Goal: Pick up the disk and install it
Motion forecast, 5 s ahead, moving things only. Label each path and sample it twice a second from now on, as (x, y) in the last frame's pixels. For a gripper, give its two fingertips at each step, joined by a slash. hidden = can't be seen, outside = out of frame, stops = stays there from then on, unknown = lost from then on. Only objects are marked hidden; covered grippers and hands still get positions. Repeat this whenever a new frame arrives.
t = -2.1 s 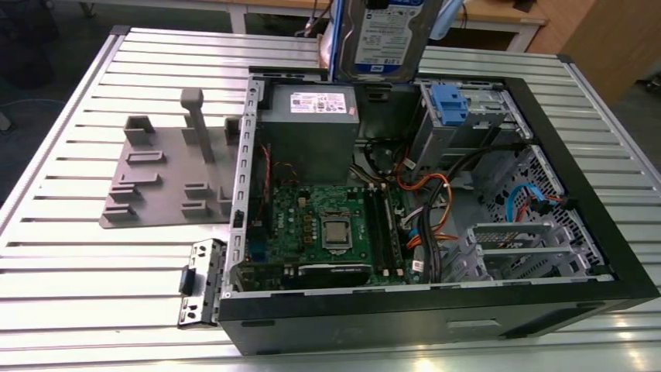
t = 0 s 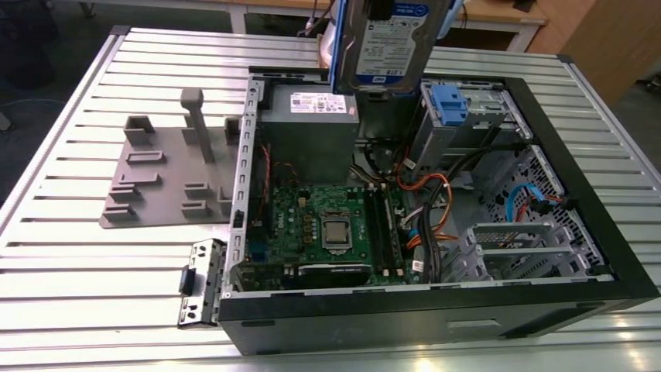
hard disk in blue caddy: (388, 37) (389, 40) (390, 42) (391, 45) (392, 47) (393, 50) (394, 53) (396, 57) (397, 61) (398, 65) (401, 70)
gripper: (373, 0)/(377, 16) (374, 3)/(378, 18) (374, 5)/(378, 21) (375, 8)/(379, 24) (376, 11)/(380, 27) (376, 14)/(380, 30) (377, 17)/(381, 34) (378, 20)/(382, 37) (379, 24)/(383, 42) (380, 31)/(385, 50) (381, 36)/(386, 55)

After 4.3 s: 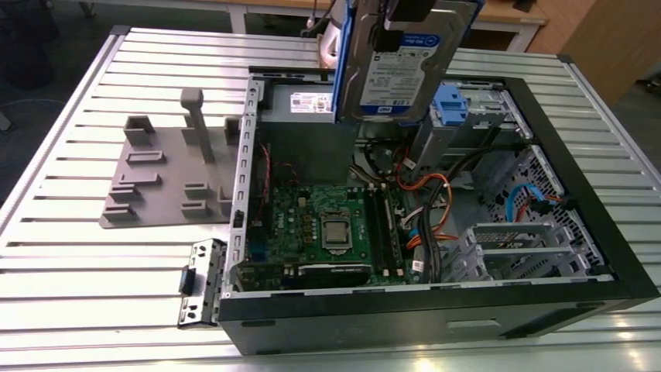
hard disk in blue caddy: (398, 63) (400, 68) (401, 73) (403, 76) (404, 79) (404, 82) (405, 85) (406, 88) (408, 93) (409, 97) (411, 102)
gripper: (379, 28)/(384, 47) (380, 34)/(385, 53) (381, 38)/(386, 57) (382, 41)/(387, 61) (383, 45)/(388, 65) (383, 48)/(389, 68) (384, 51)/(389, 72) (385, 55)/(390, 77) (386, 60)/(391, 82) (387, 65)/(393, 88) (388, 71)/(394, 94)

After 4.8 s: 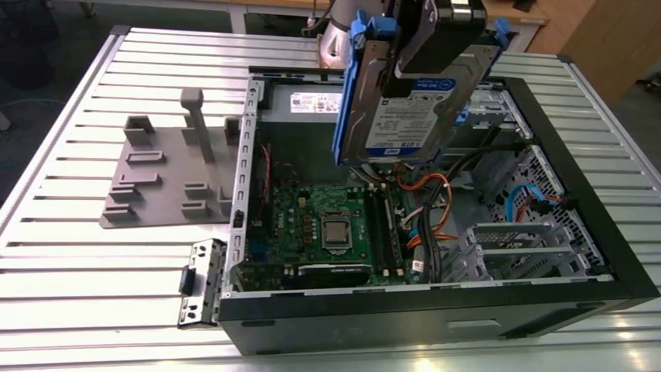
hard disk in blue caddy: (410, 100) (412, 105) (414, 111) (416, 118) (418, 124) (431, 134) (444, 143) (457, 150) (471, 153) (485, 157) (498, 160)
gripper: (388, 69)/(393, 91) (389, 74)/(395, 97) (390, 79)/(396, 103) (391, 84)/(397, 109) (392, 94)/(399, 119) (395, 109)/(402, 136) (410, 118)/(418, 145) (432, 123)/(441, 150) (450, 126)/(460, 154) (463, 130)/(473, 157) (472, 133)/(483, 161)

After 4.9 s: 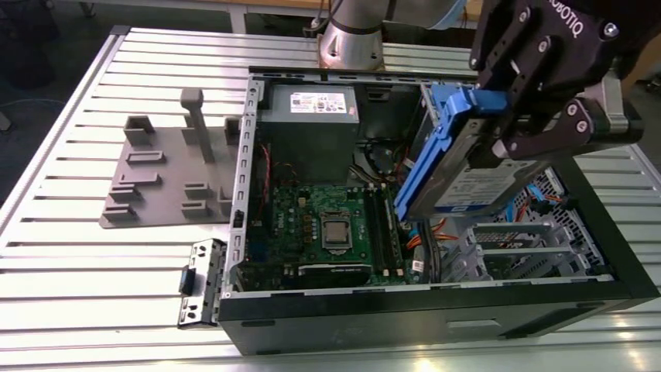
hard disk in blue caddy: (497, 159) (502, 163) (507, 167) (511, 171) (516, 174) (521, 178) (528, 181) (539, 184) (553, 185) (568, 185) (578, 186)
gripper: (471, 132)/(481, 160) (477, 136)/(488, 164) (482, 140)/(493, 168) (486, 144)/(497, 173) (490, 148)/(502, 177) (494, 152)/(506, 181) (499, 155)/(512, 185) (513, 158)/(526, 188) (527, 159)/(541, 189) (541, 160)/(556, 189) (555, 160)/(570, 189)

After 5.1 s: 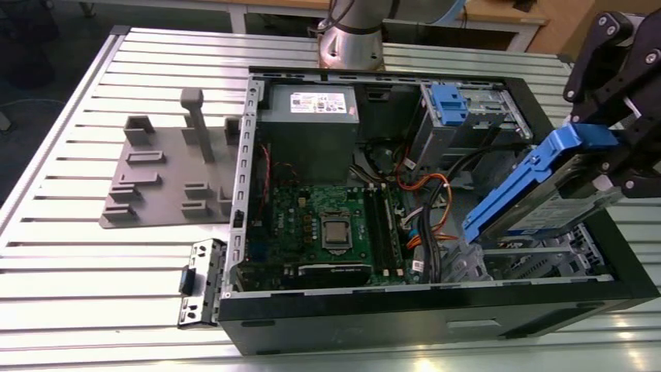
hard disk in blue caddy: (580, 186) (588, 186) (596, 186) (603, 186) (610, 187) (617, 187) (623, 188) (626, 188) (626, 188) (622, 189) (618, 191)
gripper: (557, 160)/(572, 189) (566, 160)/(582, 190) (573, 161)/(589, 190) (580, 161)/(596, 190) (587, 161)/(603, 190) (595, 162)/(612, 191) (603, 163)/(621, 191) (604, 163)/(621, 192) (604, 163)/(621, 192) (603, 164)/(620, 193) (596, 166)/(613, 194)

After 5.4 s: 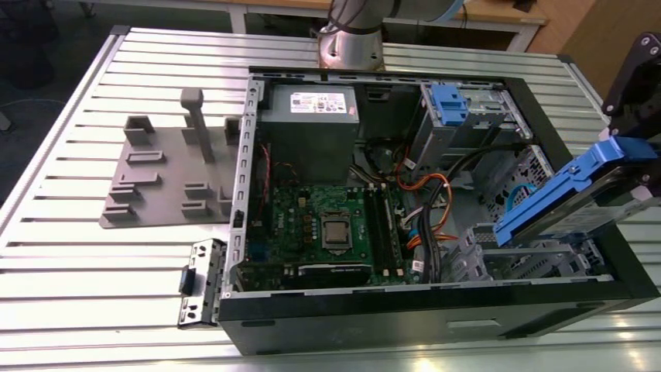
hard disk in blue caddy: (615, 192) (606, 195) (598, 194) (592, 194) (588, 197) (583, 201) (578, 205) (573, 208) (569, 211) (566, 213) (564, 215)
gripper: (591, 169)/(607, 197) (583, 172)/(598, 200) (576, 171)/(589, 199) (570, 173)/(583, 200) (567, 176)/(579, 203) (562, 181)/(573, 207) (557, 186)/(568, 212) (554, 188)/(565, 214) (550, 192)/(560, 218) (547, 195)/(557, 221) (546, 196)/(556, 221)

